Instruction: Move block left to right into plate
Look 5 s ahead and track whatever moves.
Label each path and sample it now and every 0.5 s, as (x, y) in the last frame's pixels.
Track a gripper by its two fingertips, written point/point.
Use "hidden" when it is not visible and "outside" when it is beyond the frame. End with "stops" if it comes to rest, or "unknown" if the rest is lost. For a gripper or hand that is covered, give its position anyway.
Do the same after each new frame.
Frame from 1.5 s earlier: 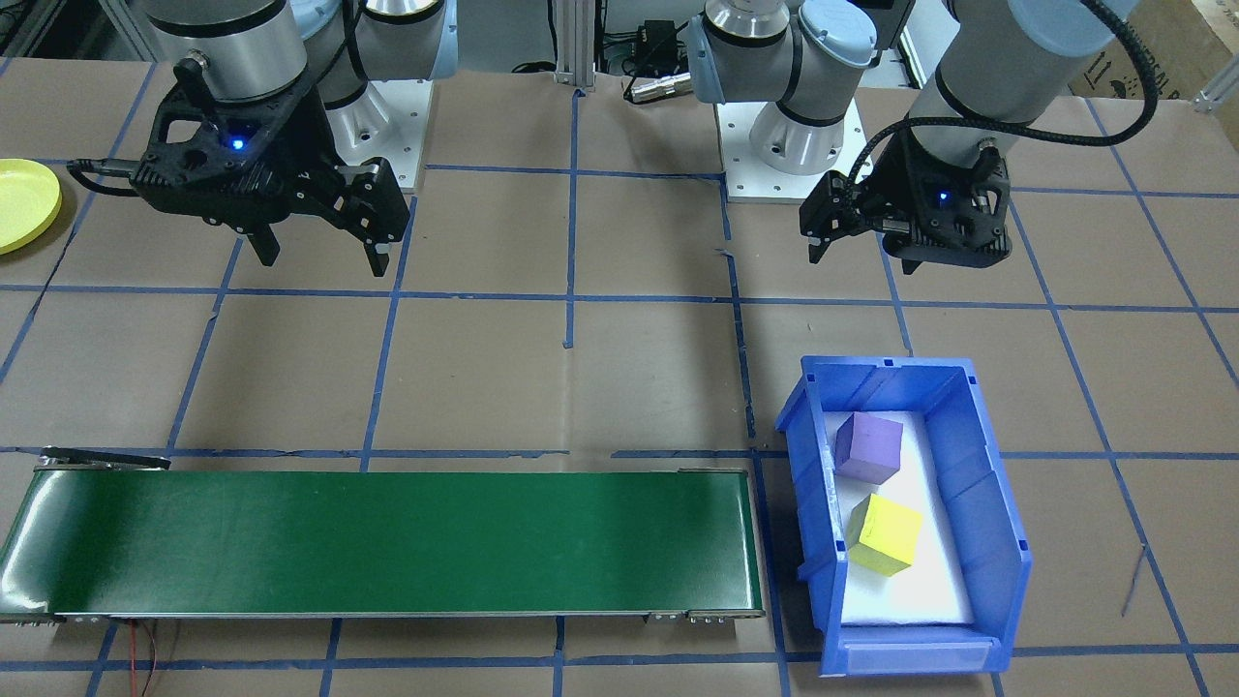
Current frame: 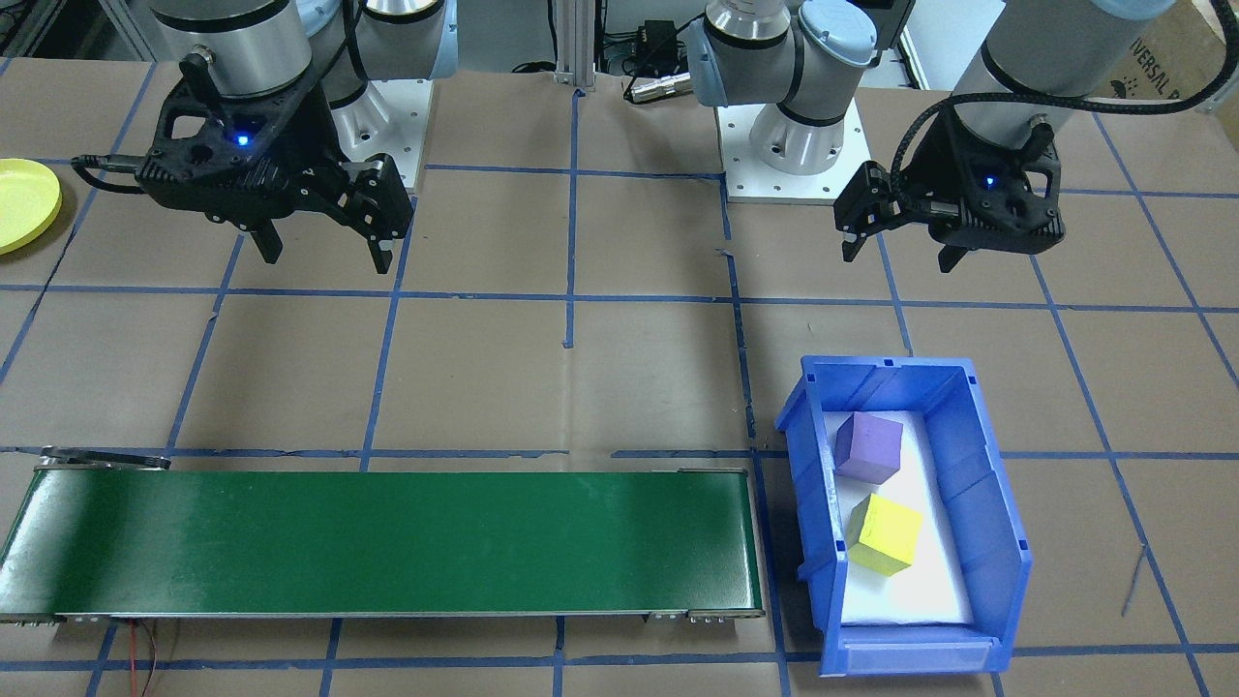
purple block: (867, 447) (867, 447) (867, 447) (867, 447) (867, 447) (867, 434) (867, 419) (858, 410) (749, 474) (698, 506) (672, 523)
right gripper: (848, 259)/(945, 271) (867, 338)/(954, 359) (883, 413)/(960, 442) (863, 421)/(933, 453) (843, 429)/(906, 463) (840, 414)/(904, 442) (839, 396)/(906, 415) (829, 384)/(899, 397) (724, 443)/(791, 461) (696, 462)/(772, 482) (700, 464)/(789, 485)

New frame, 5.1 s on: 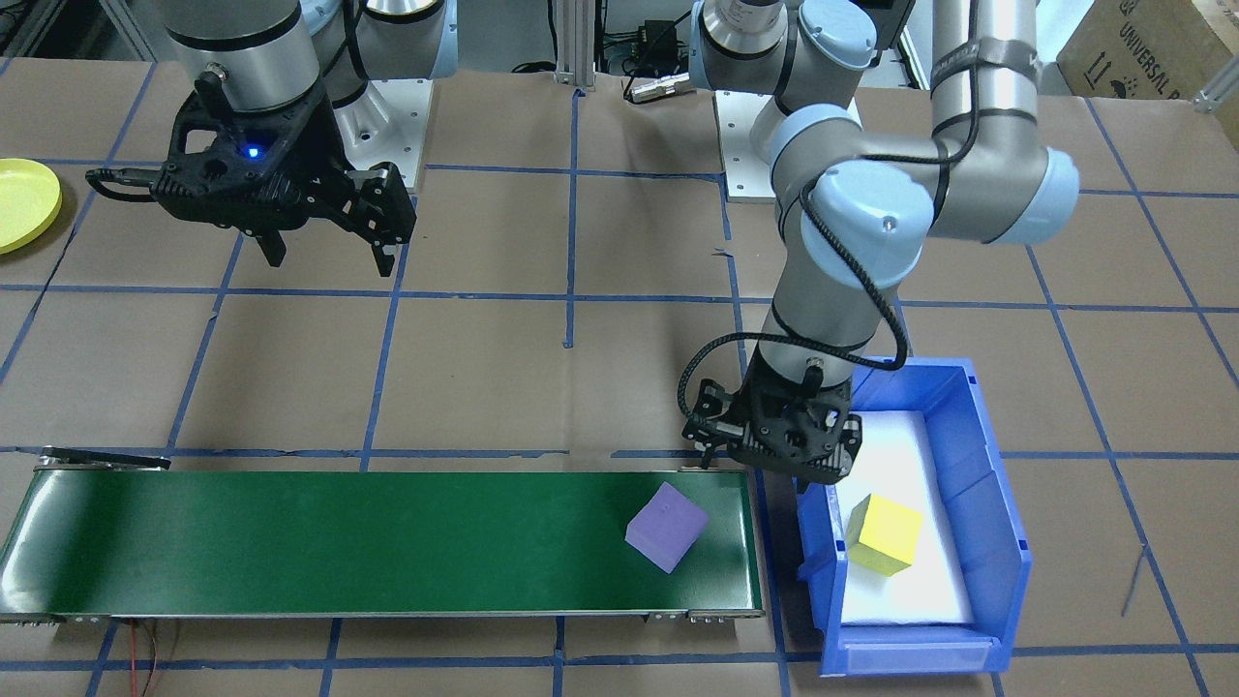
purple block: (666, 527) (636, 527) (607, 527) (578, 527) (550, 527) (521, 527) (491, 528) (461, 529) (431, 529) (399, 529) (366, 529)
yellow block: (885, 534) (885, 534) (885, 534) (885, 534) (885, 534) (856, 513) (822, 487) (767, 501) (701, 536) (658, 545) (625, 544)
left gripper: (277, 265)/(387, 275) (230, 277)/(344, 285) (184, 288)/(301, 294) (105, 322)/(211, 328) (17, 362)/(107, 368) (43, 406)/(123, 399) (88, 450)/(161, 429) (108, 472)/(179, 447) (114, 481)/(187, 458) stops
right gripper: (701, 465)/(794, 486) (777, 482)/(864, 506) (853, 500)/(934, 526) (863, 513)/(936, 540) (855, 525)/(920, 552) (825, 494)/(895, 519) (791, 455)/(869, 478) (737, 464)/(814, 488) (672, 500)/(742, 528) (709, 427)/(788, 449) (790, 307)/(885, 319)

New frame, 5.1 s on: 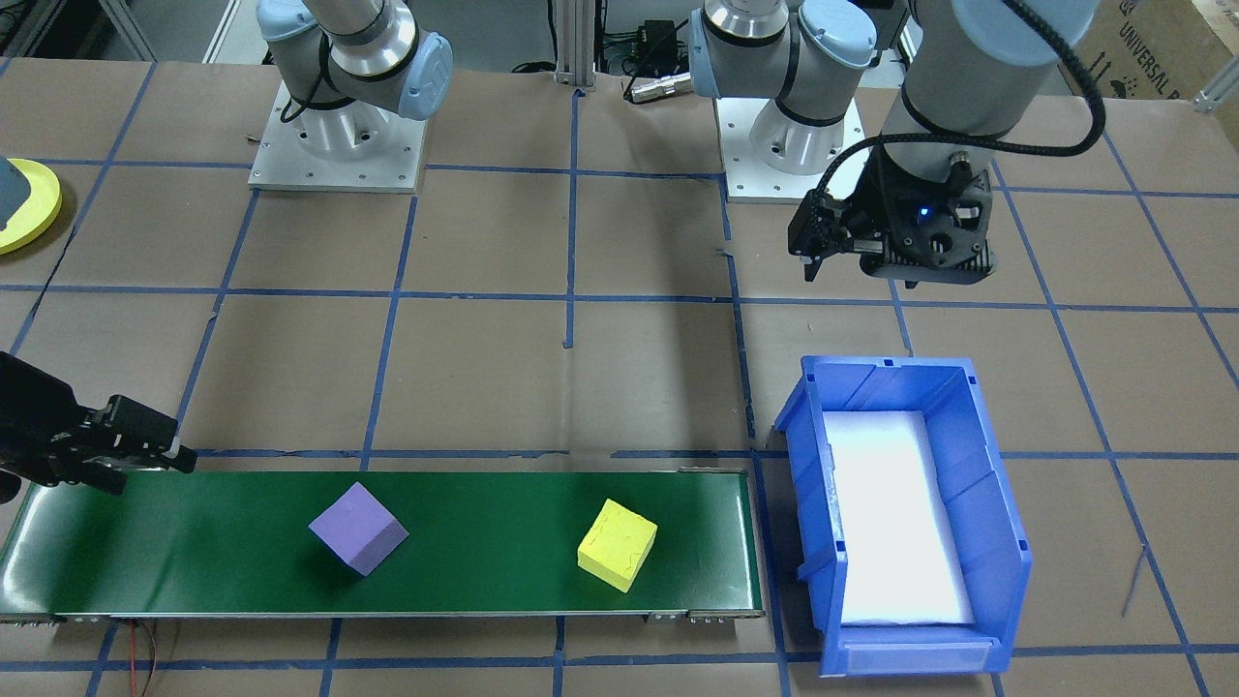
purple block: (358, 529) (326, 529) (294, 529) (261, 529) (229, 529) (203, 531) (182, 532) hidden hidden hidden hidden
yellow block: (618, 544) (586, 544) (553, 544) (521, 544) (488, 544) (457, 544) (426, 544) (394, 545) (362, 545) (330, 546) (295, 546)
left gripper: (120, 488)/(194, 465) (137, 497)/(214, 469) (154, 507)/(233, 473) (168, 527)/(249, 479) (178, 544)/(260, 486) (163, 546)/(233, 498) (151, 548)/(211, 507) outside outside outside outside
right gripper: (809, 279)/(908, 288) (813, 265)/(912, 273) (817, 252)/(916, 259) stops

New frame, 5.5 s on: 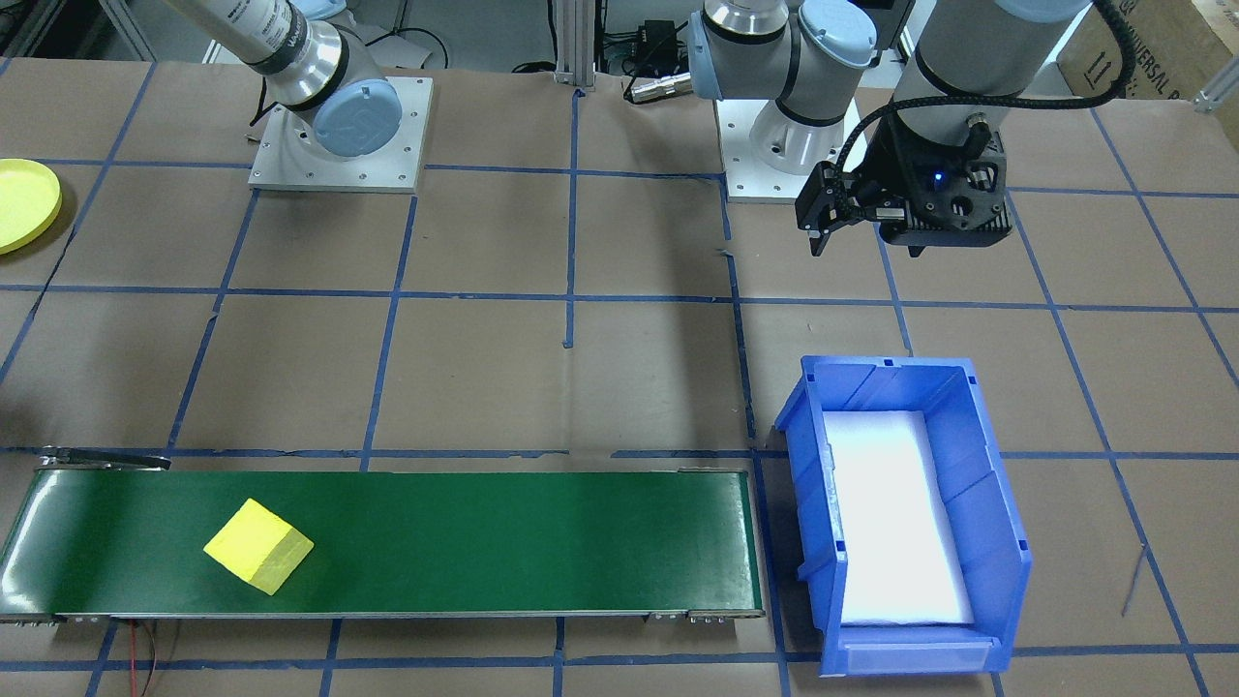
yellow block: (257, 546) (224, 546) (191, 546) (156, 546) (124, 545) (112, 542) (100, 538) (89, 534) hidden hidden hidden

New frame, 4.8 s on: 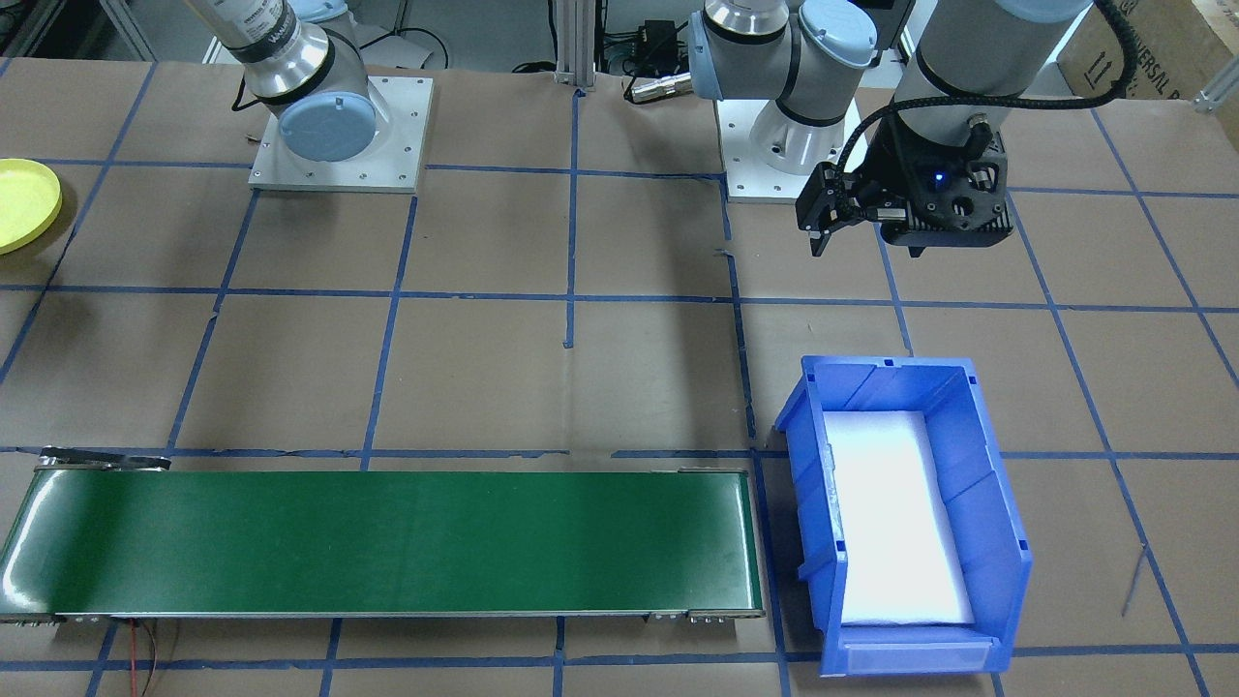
left gripper: outside outside outside outside outside (106, 263)/(219, 261) (145, 258)/(256, 259) (197, 250)/(306, 256) (249, 242)/(355, 254) stops

